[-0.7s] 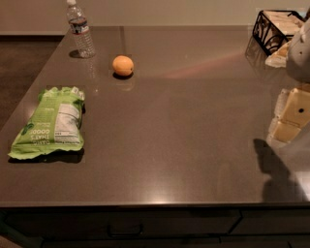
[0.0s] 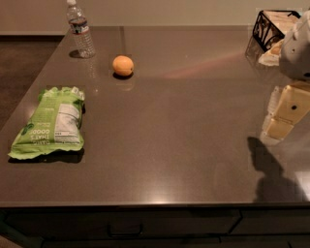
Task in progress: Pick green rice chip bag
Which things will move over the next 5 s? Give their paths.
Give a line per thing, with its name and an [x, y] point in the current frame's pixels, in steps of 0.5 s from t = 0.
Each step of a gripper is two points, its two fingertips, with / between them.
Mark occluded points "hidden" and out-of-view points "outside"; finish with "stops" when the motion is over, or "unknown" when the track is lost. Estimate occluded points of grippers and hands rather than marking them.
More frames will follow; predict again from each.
robot gripper: [269, 142]/[260, 61] [222, 142]/[223, 64] [174, 147]/[186, 68] [126, 154]/[151, 75] [82, 158]/[123, 81] [80, 157]/[126, 82] [70, 148]/[130, 86] [57, 135]/[131, 89] [45, 130]/[121, 94] [34, 131]/[110, 100] [27, 133]/[100, 105]

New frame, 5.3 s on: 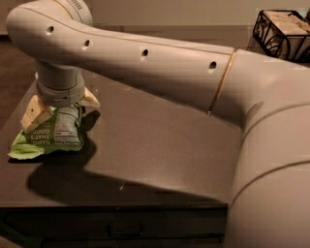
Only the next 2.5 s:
green rice chip bag: [51, 124] [51, 124] [52, 122] [53, 118] [59, 109] [62, 102]
robot gripper: [26, 132]/[99, 106] [31, 130]/[88, 109] [39, 126]/[79, 111] [45, 123]/[76, 109] [50, 113]/[81, 100] [53, 105]/[84, 93]

